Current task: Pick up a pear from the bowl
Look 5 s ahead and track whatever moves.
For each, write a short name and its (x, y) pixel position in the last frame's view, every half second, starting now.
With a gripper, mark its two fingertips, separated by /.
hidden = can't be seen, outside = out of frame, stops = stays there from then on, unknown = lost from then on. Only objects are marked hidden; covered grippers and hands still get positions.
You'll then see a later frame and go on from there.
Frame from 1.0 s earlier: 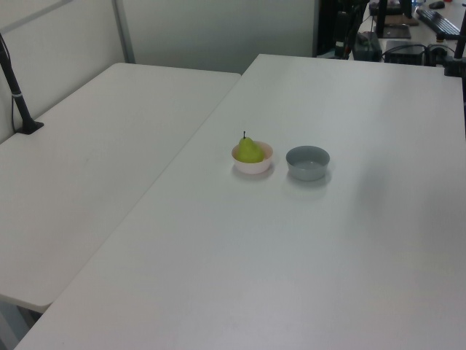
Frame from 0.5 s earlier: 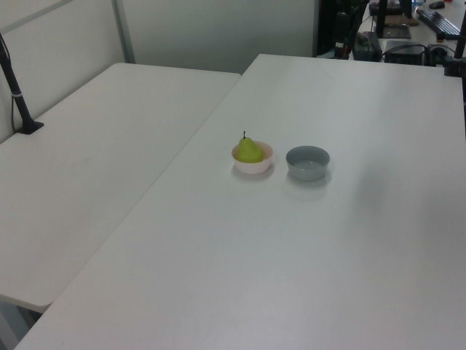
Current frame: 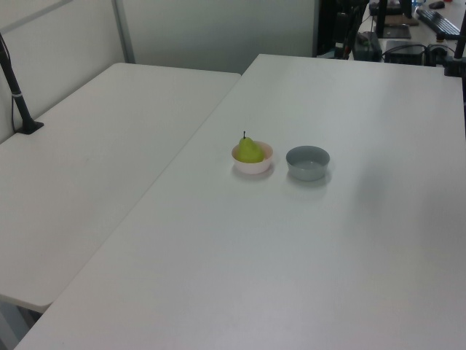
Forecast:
green pear: (250, 152) (250, 152) (250, 152) (250, 152) (250, 152) (250, 152) (250, 152) (249, 152) (248, 149) (252, 123) (279, 98)
gripper: (349, 45)/(339, 56) (340, 53)/(335, 65) (313, 70)/(308, 83) (282, 91)/(266, 102) (273, 111)/(252, 122) (259, 115)/(244, 131) (255, 127)/(244, 147) (252, 138)/(245, 152) (250, 137)/(244, 147) (254, 112)/(247, 121) (282, 85)/(278, 93)

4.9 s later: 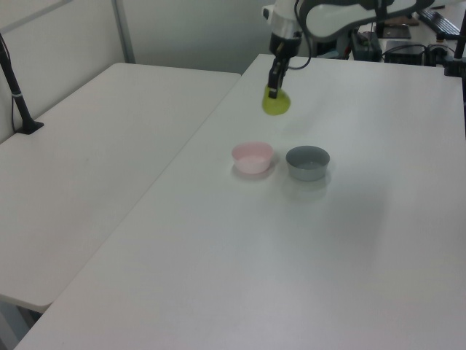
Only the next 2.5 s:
green pear: (276, 101) (296, 82) (289, 87) (287, 104) stops
gripper: (277, 88)/(272, 97) (296, 71)/(293, 78) (292, 78)/(288, 85) (291, 94)/(286, 101) (292, 92)/(285, 102) (298, 74)/(288, 87)

